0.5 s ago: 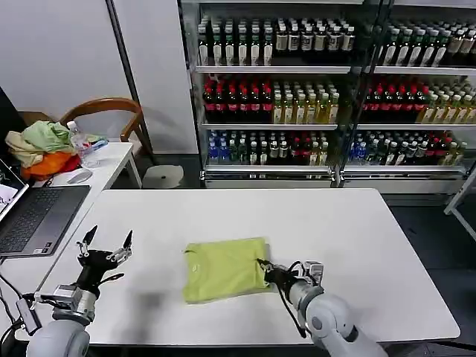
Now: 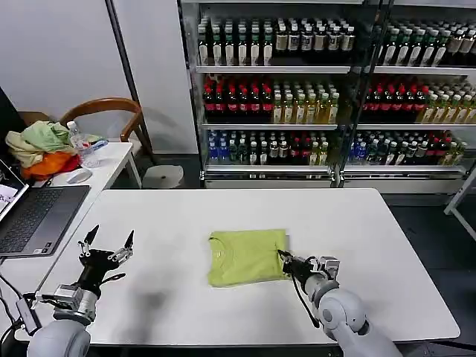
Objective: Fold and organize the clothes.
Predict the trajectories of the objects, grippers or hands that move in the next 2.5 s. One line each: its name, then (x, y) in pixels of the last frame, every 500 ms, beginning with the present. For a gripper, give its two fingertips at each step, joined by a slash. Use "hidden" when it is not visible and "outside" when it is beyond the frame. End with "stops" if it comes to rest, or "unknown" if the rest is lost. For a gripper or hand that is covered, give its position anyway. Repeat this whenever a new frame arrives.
robot's left gripper: (104, 228)/(133, 232) (108, 227)/(136, 231) (116, 221)/(145, 225) (121, 212)/(149, 217) (120, 203)/(148, 209) (120, 201)/(148, 207)
robot's right gripper: (277, 250)/(277, 250) (274, 245)/(295, 245) (300, 226)/(324, 223) (326, 200)/(352, 196) (335, 195)/(361, 192) (334, 193)/(361, 189)

